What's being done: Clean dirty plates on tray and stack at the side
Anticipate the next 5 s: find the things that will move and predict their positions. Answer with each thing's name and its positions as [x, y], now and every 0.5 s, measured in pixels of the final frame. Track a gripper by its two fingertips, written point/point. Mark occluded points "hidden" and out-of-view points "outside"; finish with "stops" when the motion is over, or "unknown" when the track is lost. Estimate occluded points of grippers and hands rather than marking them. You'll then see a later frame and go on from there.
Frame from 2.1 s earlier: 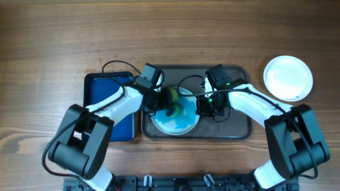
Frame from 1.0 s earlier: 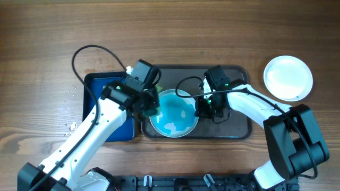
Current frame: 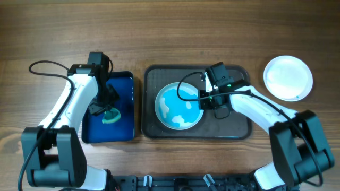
white plate with blue liquid: [179, 106] [182, 101] [179, 102] [174, 103] [172, 106] [160, 109] [147, 95] [136, 84] [125, 77] [117, 74] [114, 75]
green sponge: [110, 112] [112, 110] [112, 109] [112, 108] [110, 106] [110, 106] [110, 106] [110, 106] [110, 106] [110, 106] hidden
robot's left gripper: [107, 109]/[107, 109] [104, 106]/[112, 101] [97, 112]/[119, 99] [95, 109]/[118, 95] [89, 92]/[113, 77] [64, 77]/[88, 59] [22, 110]/[38, 82] [19, 120]/[28, 90] [21, 121]/[30, 90] stops
robot's right gripper: [203, 103]/[203, 103] [206, 94]/[207, 94] [199, 95]/[200, 95] [199, 92]/[199, 92] [195, 96]/[196, 96] [186, 105]/[187, 105] [168, 80]/[168, 80] [154, 67]/[154, 67] [145, 57]/[145, 57] [122, 58]/[122, 58] [117, 58]/[117, 58]

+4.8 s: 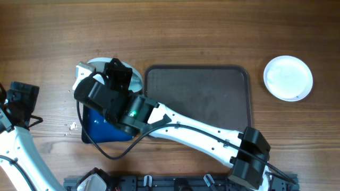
white plate with blue liquid: [114, 76] [114, 73] [114, 73] [115, 73] [117, 75] [155, 55] [202, 50] [263, 68] [287, 77] stops
robot's left gripper: [22, 121]/[30, 90] [23, 120]/[31, 90] [23, 120]/[31, 90] [24, 120]/[32, 90] [24, 121]/[32, 91] [30, 118]/[37, 88] [79, 98]/[96, 77] [93, 93]/[112, 75] [93, 94]/[112, 76] [93, 94]/[112, 76] [93, 88]/[119, 77]
robot's right gripper: [116, 59]/[116, 59] [117, 56]/[117, 55] [115, 56]/[115, 55] [116, 55]/[116, 55] [120, 59]/[120, 59] [153, 61]/[153, 61] [251, 40]/[252, 40] [304, 83]/[305, 83] [309, 92]/[311, 95] [288, 71]/[300, 88] [279, 44]/[306, 53]

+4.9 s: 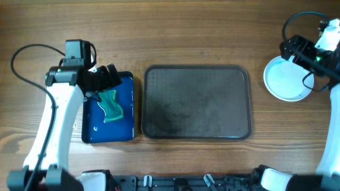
robot's left gripper: [94, 90]/[118, 78] [91, 93]/[123, 90] [58, 142]/[93, 137] [56, 144]/[90, 138] [56, 144]/[90, 138] [54, 138]/[89, 133] [27, 123]/[61, 116] [61, 98]/[92, 98] [78, 94]/[102, 94] [86, 97]/[109, 95] [93, 103]/[114, 99]
robot's right gripper: [281, 45]/[305, 57] [291, 58]/[332, 58] [286, 94]/[332, 91] [279, 103]/[321, 102] stops

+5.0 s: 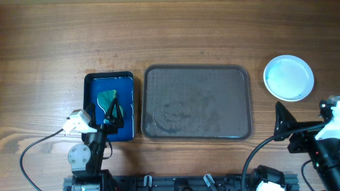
robot's right gripper: [278, 103]/[320, 102] [278, 103]/[320, 102] [278, 103]/[320, 102] [266, 91]/[310, 78] [244, 99]/[276, 88] [237, 100]/[266, 89] [231, 103]/[256, 95] stops

